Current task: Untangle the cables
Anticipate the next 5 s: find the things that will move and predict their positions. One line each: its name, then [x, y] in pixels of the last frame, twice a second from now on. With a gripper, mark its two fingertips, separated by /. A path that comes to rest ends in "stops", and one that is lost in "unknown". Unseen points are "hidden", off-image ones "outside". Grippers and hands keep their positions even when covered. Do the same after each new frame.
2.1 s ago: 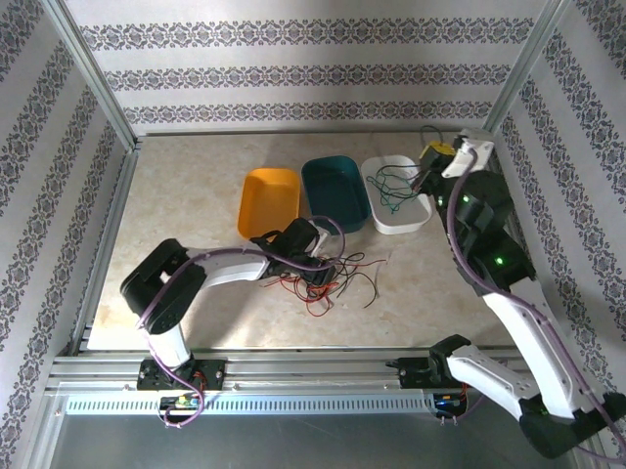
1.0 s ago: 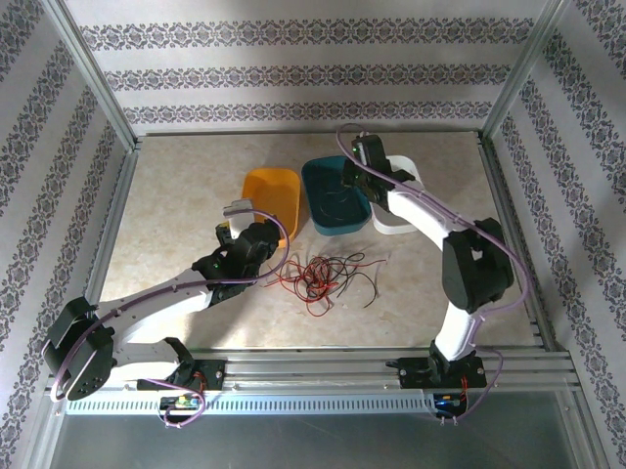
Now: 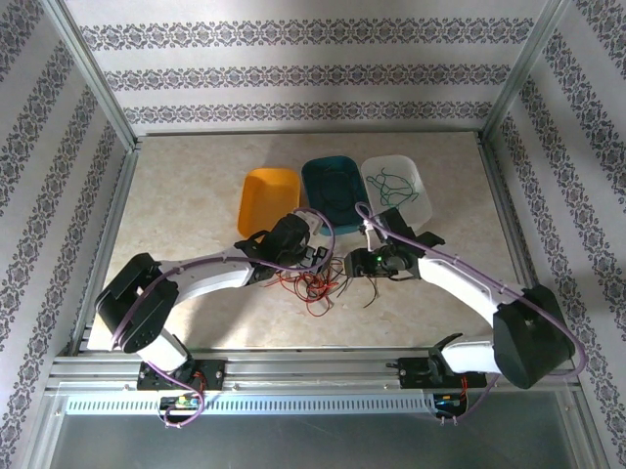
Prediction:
black cable: [353, 280] [352, 280] [345, 269] [352, 245] [363, 207] [350, 194] [335, 198] stops
robot's left gripper: [301, 242]/[326, 255] [300, 249]/[324, 261] [301, 252]/[325, 264] [304, 257]/[327, 269] [302, 258]/[326, 272] [280, 222]/[313, 230] [268, 230]/[302, 237] [279, 238]/[310, 249] [285, 243]/[314, 255] [284, 242]/[313, 254] [293, 247]/[320, 260]
robot's right gripper: [348, 269]/[364, 268] [335, 284]/[349, 283] [350, 274]/[350, 274] [359, 236]/[360, 236] [402, 177]/[402, 177] [362, 171]/[362, 171] [332, 197]/[344, 196] [340, 206]/[358, 204] [339, 256]/[354, 255] [343, 252]/[357, 252] [351, 246]/[351, 246]

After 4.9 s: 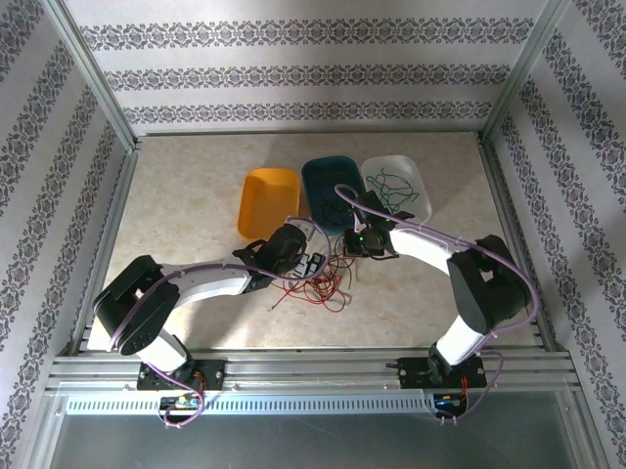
black cable: [338, 259] [344, 256] [354, 259] [354, 259] [352, 260] [355, 251] [361, 234] [368, 216] [378, 200] [389, 183] [371, 180]
black cable: [323, 271] [327, 271] [330, 270] [330, 270] [330, 270] [328, 269] [326, 269] [324, 269] [337, 269] [354, 269] [357, 269]
red cable: [314, 285] [323, 283] [323, 283] [323, 283] [323, 283] [324, 283] [326, 281] [327, 280] [341, 280] [358, 280] [361, 280]
red cable: [326, 272] [339, 269] [339, 269] [339, 269] [338, 270] [339, 270] [341, 270] [343, 270] [357, 269] [375, 268] [379, 268]
robot's left gripper: [291, 245]/[318, 258] [297, 258]/[322, 272] [297, 258]/[322, 273] [297, 258]/[322, 273] [297, 258]/[322, 273] [297, 258]/[322, 273] [298, 258]/[322, 273] [298, 259]/[323, 274] [298, 259]/[322, 274] [296, 259]/[320, 275] [268, 244]/[298, 252]
robot's right gripper: [349, 249]/[349, 249] [369, 215]/[369, 215] [404, 171]/[404, 171] [355, 232]/[374, 232] [331, 250]/[348, 247] [335, 253]/[335, 253] [382, 187]/[382, 187] [416, 141]/[417, 141] [457, 109]/[458, 109] [434, 118]/[434, 118] [377, 126]/[377, 126]

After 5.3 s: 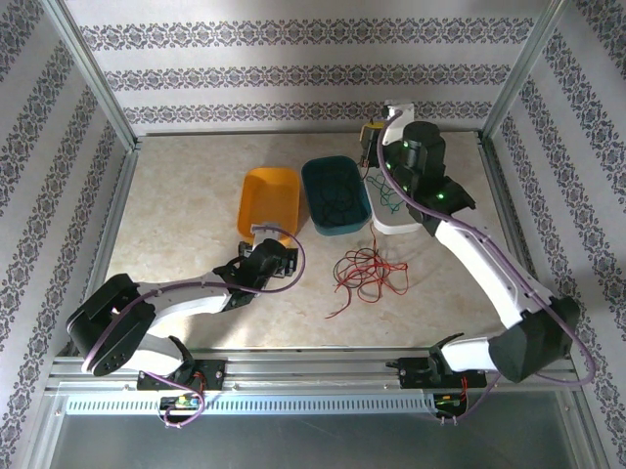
black cable: [356, 181] [340, 193] [334, 195] stops
robot's left gripper: [257, 245]/[289, 249] [260, 242]/[292, 247] [264, 241]/[296, 247] [285, 242]/[314, 252] [322, 244]/[344, 258] [328, 255]/[345, 267] [329, 252]/[346, 264] [330, 251]/[341, 259] [332, 254]/[344, 263] [330, 259]/[343, 269] [331, 260]/[341, 267]
robot's right gripper: [367, 127]/[367, 127] [337, 170]/[337, 170] [328, 176]/[344, 178] [361, 197]/[382, 198] [379, 252]/[404, 256] stops

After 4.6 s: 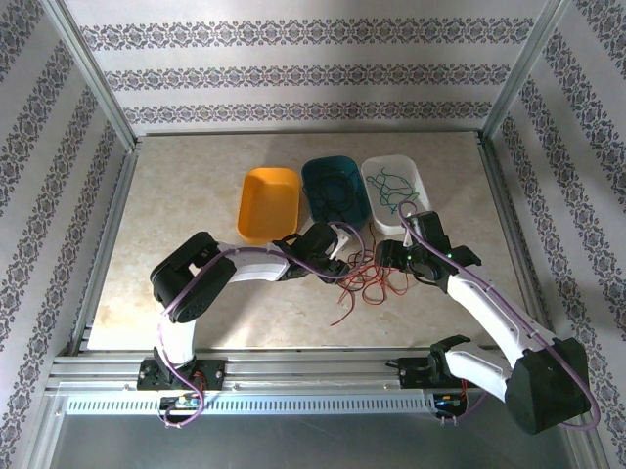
black cable: [357, 268] [357, 268] [355, 263] [352, 256] [349, 249] [348, 220] [341, 194] [336, 194] stops
robot's left gripper: [330, 259]/[343, 269] [332, 260]/[340, 267] [335, 260]/[342, 266] [334, 265]/[334, 265] [338, 244]/[338, 244] [336, 197]/[336, 197] [325, 171]/[325, 171] [329, 160]/[329, 160] [315, 178]/[331, 184] [338, 188]/[361, 206] [328, 274]/[343, 290]
robot's right gripper: [380, 254]/[403, 258] [380, 254]/[403, 258] [380, 254]/[402, 258] [378, 259]/[401, 263] [377, 272]/[399, 277] [378, 275]/[401, 280] [384, 258]/[407, 265] [391, 240]/[415, 249] [391, 243]/[415, 251] [386, 253]/[410, 260] [387, 256]/[411, 264]

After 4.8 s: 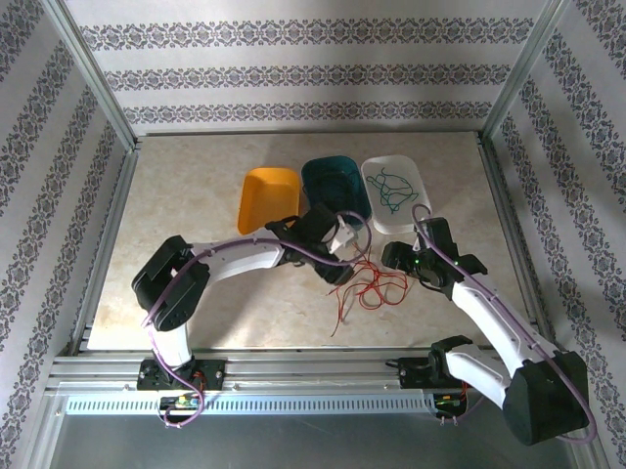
red cable: [360, 290] [358, 286] [348, 268] [341, 233] [331, 193] [311, 183] [323, 209] [329, 223] [334, 223] [321, 236] [306, 243]
red cable: [373, 277] [373, 277] [363, 280] [353, 273] [344, 267] [335, 265] [335, 268] stops
robot's left gripper: [330, 254]/[348, 273] [336, 287]/[336, 287] [347, 254]/[347, 254] [339, 221]/[339, 221] [312, 162]/[312, 162] [298, 145]/[298, 145] [314, 177]/[314, 177] [333, 195]/[333, 196] [334, 194]/[334, 194] [319, 209]/[319, 209] [316, 211]/[316, 211]
robot's right gripper: [388, 255]/[411, 263] [387, 255]/[411, 263] [374, 271]/[398, 275] [374, 275]/[398, 279] [375, 277]/[398, 282] [374, 274]/[398, 279] [355, 239]/[377, 237] [319, 256]/[337, 250] [318, 259]/[338, 254] [318, 275]/[340, 268] [308, 290]/[328, 278]

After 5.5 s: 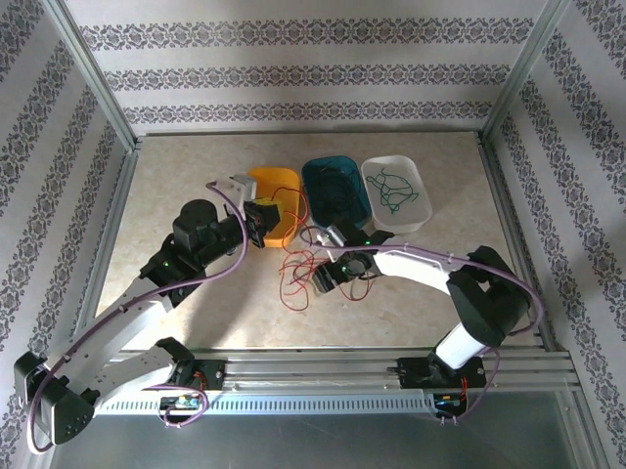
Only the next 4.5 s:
red cable: [295, 240] [289, 241] [289, 242] [293, 239] [309, 235] [326, 254] [329, 277] [329, 259] [324, 213] [324, 211]
robot's left gripper: [282, 204]/[282, 204] [283, 207]/[283, 207] [284, 208]/[284, 208] [285, 210]/[285, 210] [284, 218]/[284, 218] [316, 272]/[316, 272] [338, 283]/[338, 283] [349, 237]/[349, 237] [308, 173]/[308, 173] [300, 185]/[300, 185]
robot's right gripper: [320, 282]/[343, 269] [317, 289]/[338, 273] [308, 268]/[330, 252] [315, 253]/[315, 253] [362, 233]/[363, 233] [378, 221]/[379, 221] [381, 213]/[381, 213] [374, 214]/[374, 214] [368, 236]/[369, 236] [355, 233]/[356, 233]

